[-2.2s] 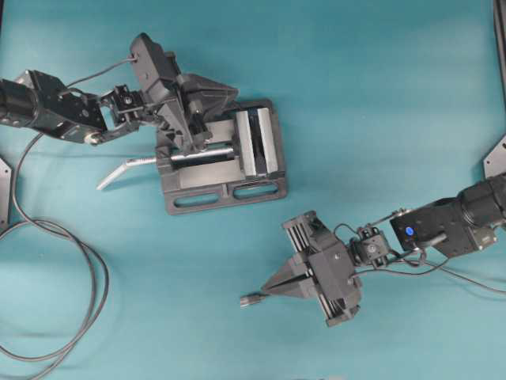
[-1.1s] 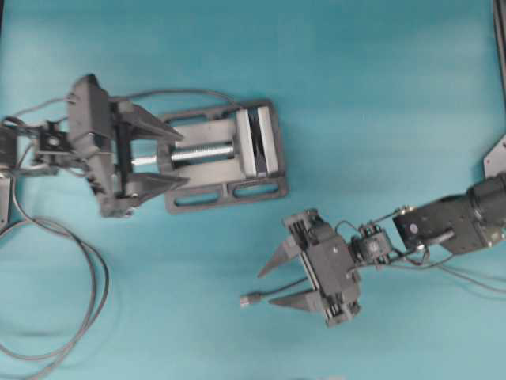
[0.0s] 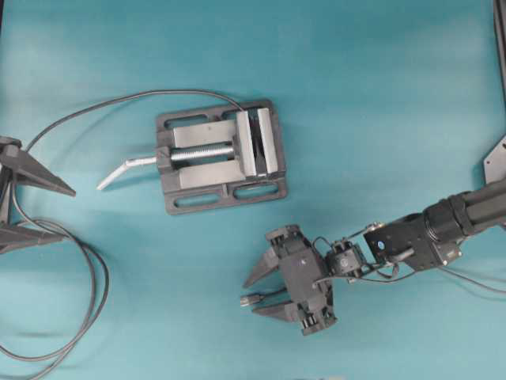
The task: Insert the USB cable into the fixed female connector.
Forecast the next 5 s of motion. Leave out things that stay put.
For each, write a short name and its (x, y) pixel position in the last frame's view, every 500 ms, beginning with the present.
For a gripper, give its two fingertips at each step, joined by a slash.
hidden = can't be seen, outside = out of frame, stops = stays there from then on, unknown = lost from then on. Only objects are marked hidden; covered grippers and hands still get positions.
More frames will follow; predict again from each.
black USB cable plug: (251, 299) (251, 299) (250, 294) (248, 290) (248, 289) (247, 287) (245, 283) (242, 276) (246, 248) (255, 217) (266, 214)
robot's left gripper: (77, 188)/(61, 245) (77, 186)/(62, 241) (77, 180)/(65, 235) (77, 180)/(65, 235) (77, 180)/(65, 235) (77, 177)/(67, 230) stops
robot's right gripper: (259, 321)/(244, 285) (263, 316)/(250, 280) (262, 308)/(253, 281) (260, 300)/(255, 281) (259, 300)/(254, 282) (256, 298)/(252, 284) (254, 296)/(251, 281) (247, 286)/(248, 272) (247, 256)/(254, 243) (254, 228)/(266, 219) (271, 223)/(284, 217)

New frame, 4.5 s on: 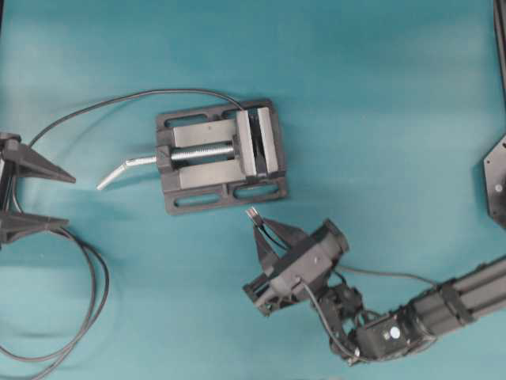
black USB cable plug: (255, 217) (266, 214) (276, 211) (269, 210) (266, 196) (266, 191) (267, 187) (266, 185) (265, 185) stops
robot's right gripper: (255, 228)/(266, 219) (271, 223)/(284, 217) (271, 220)/(285, 215) (265, 219)/(279, 214) (260, 204)/(274, 199) (262, 199)/(276, 194) (261, 194)/(276, 189) (259, 192)/(273, 187) (260, 190)/(273, 186) (258, 187)/(272, 183) (252, 182)/(267, 177)

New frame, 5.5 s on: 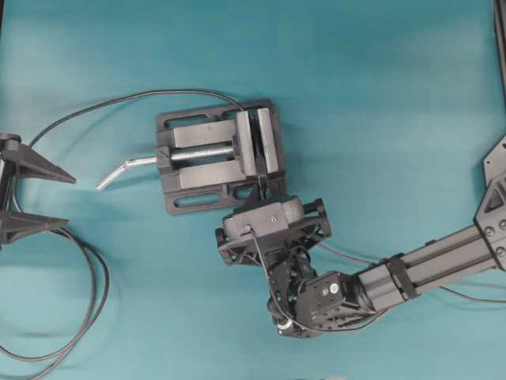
robot's right gripper: (249, 183)/(263, 178) (250, 181)/(264, 176) (250, 176)/(264, 171) (251, 172)/(265, 168) (249, 172)/(263, 167) (247, 173)/(261, 168) (248, 172)/(261, 167) (249, 172)/(262, 167) (253, 172)/(267, 168) (249, 179)/(262, 173) (251, 184)/(264, 178)

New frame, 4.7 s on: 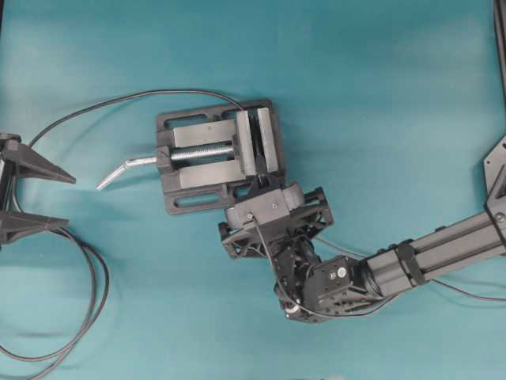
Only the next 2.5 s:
robot's right gripper: (250, 182)/(263, 177) (250, 185)/(266, 178) (251, 192)/(275, 182) (253, 210)/(278, 199) (255, 216)/(279, 203) (279, 217)/(302, 200)

